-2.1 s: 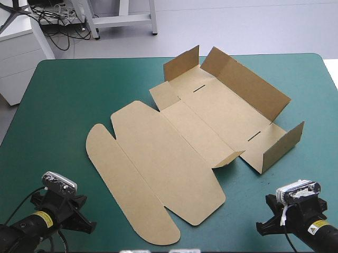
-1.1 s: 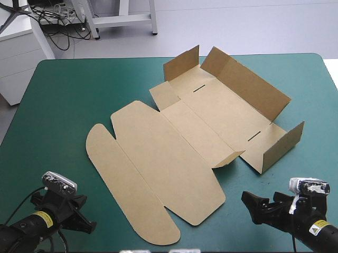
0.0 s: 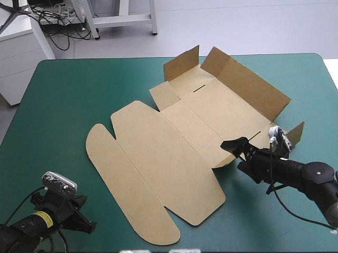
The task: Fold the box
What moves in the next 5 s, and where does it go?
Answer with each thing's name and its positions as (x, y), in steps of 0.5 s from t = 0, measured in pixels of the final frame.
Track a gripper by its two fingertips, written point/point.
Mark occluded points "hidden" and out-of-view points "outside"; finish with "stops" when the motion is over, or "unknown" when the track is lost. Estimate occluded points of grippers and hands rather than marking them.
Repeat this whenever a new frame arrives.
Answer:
brown cardboard box: (190, 140) (190, 140) (187, 130) (184, 120) (187, 130) (190, 144) (193, 155) (196, 155) (206, 159) stops
left gripper: (79, 198)/(84, 201) (79, 198)/(84, 201) (78, 186)/(83, 189) (76, 174)/(81, 177) (77, 170)/(82, 172) (80, 167)/(84, 170) (82, 164)/(86, 168) stops
right gripper: (238, 167)/(221, 145) (231, 162)/(222, 150) (235, 139)/(230, 131) (238, 115)/(238, 111) (225, 106)/(225, 104) (208, 101)/(207, 99) (194, 97)/(192, 95) (192, 99)/(190, 99) (199, 98)/(195, 100) (224, 87)/(224, 82) (250, 89)/(254, 79)

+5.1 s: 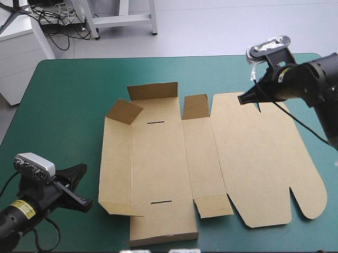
left gripper: (82, 164)/(86, 168) (83, 155)/(88, 159) (97, 137)/(100, 140) (95, 127)/(97, 130) (79, 122)/(80, 126) (90, 144)/(87, 149) (107, 170)/(100, 175) (117, 176)/(108, 181) (131, 178)/(119, 184) (125, 178)/(123, 181) (125, 175)/(124, 178)
right gripper: (253, 92)/(259, 82) (280, 152)/(285, 140) (300, 186)/(302, 175) (305, 190)/(307, 183) (303, 192)/(304, 186) stops

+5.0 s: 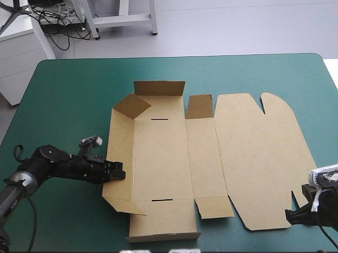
brown cardboard box: (209, 159) (194, 158) (180, 157) (191, 172) (192, 178) (188, 182) (182, 179) (180, 178) stops
left gripper: (125, 175)/(124, 178) (115, 141)/(114, 143) (107, 108)/(106, 109) (147, 103)/(148, 100) (158, 110)/(159, 108) (163, 113)/(164, 112) (154, 112)/(155, 110) (151, 112)/(153, 110) stops
right gripper: (303, 192)/(304, 186) (306, 186)/(308, 180) (308, 180)/(312, 175) (308, 178)/(312, 173) (308, 177)/(312, 173) (305, 170)/(310, 166) (286, 123)/(289, 117) (259, 93)/(260, 81) (237, 82)/(238, 65) (235, 90)/(238, 78) (237, 105)/(240, 97)

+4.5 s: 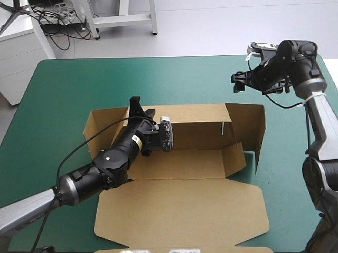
brown cardboard box: (180, 178) (178, 178) (177, 179) (177, 178) (177, 178) (178, 177) (180, 175) (187, 170) (193, 165) (200, 162) (200, 163)
left gripper: (152, 113)/(153, 111) (151, 113)/(152, 111) (150, 113)/(152, 111) (150, 112)/(151, 110) (149, 112)/(151, 110) (148, 112)/(150, 110) (147, 113)/(148, 110) (155, 118)/(158, 114) (164, 124)/(168, 119) (175, 136)/(180, 130) (166, 131)/(169, 123)
right gripper: (235, 91)/(238, 79) (238, 106)/(240, 98) (238, 123)/(239, 117) (234, 140)/(233, 135) (229, 157)/(227, 153) (219, 146)/(217, 142) (214, 136)/(212, 133) (220, 126)/(221, 124) (226, 116)/(231, 114) (231, 111)/(237, 110) (232, 111)/(238, 110)

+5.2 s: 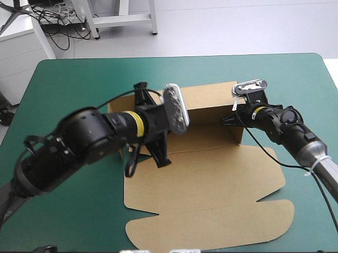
brown cardboard box: (200, 164) (200, 167) (201, 170) (202, 172) (200, 170) (196, 166) (195, 164) (198, 165) (201, 166) (204, 159) (224, 139)
left gripper: (158, 124)/(161, 115) (112, 112)/(115, 109) (65, 101)/(70, 103) (59, 112)/(64, 115) (59, 115)/(63, 118) (57, 115)/(62, 117) (57, 114)/(61, 117) (57, 115)/(62, 117) (58, 115)/(63, 117) (57, 115)/(62, 118) (63, 115)/(67, 118)
right gripper: (232, 112)/(238, 111) (233, 113)/(239, 112) (234, 115)/(240, 114) (238, 114)/(244, 113) (232, 108)/(239, 106) (223, 100)/(231, 98) (219, 97)/(228, 95) (221, 102)/(229, 100) (223, 107)/(230, 105) (230, 100)/(236, 98) (263, 77)/(270, 76)

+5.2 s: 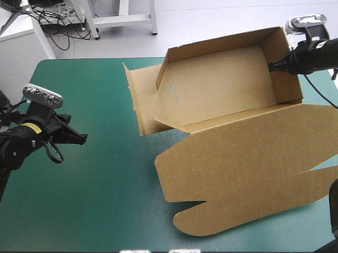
brown cardboard box: (235, 130) (227, 124) (213, 126) (205, 134) (212, 133) (213, 120) (209, 115) (203, 108) (193, 109) (187, 121) (185, 128)
left gripper: (67, 115)/(71, 118) (85, 118)/(87, 121) (94, 114)/(95, 117) (107, 103)/(107, 106) (126, 101)/(127, 105) (133, 92)/(134, 95) (139, 90)/(139, 93) (151, 81)/(152, 84) (146, 75)/(147, 78) (136, 83)/(140, 84) (130, 86)/(136, 87)
right gripper: (281, 67)/(287, 66) (281, 62)/(287, 61) (269, 61)/(276, 60) (255, 67)/(261, 65) (256, 67)/(262, 65) (246, 61)/(252, 59) (237, 59)/(243, 57) (236, 57)/(242, 55) (232, 59)/(238, 57) (226, 67)/(233, 66) (223, 71)/(230, 70)

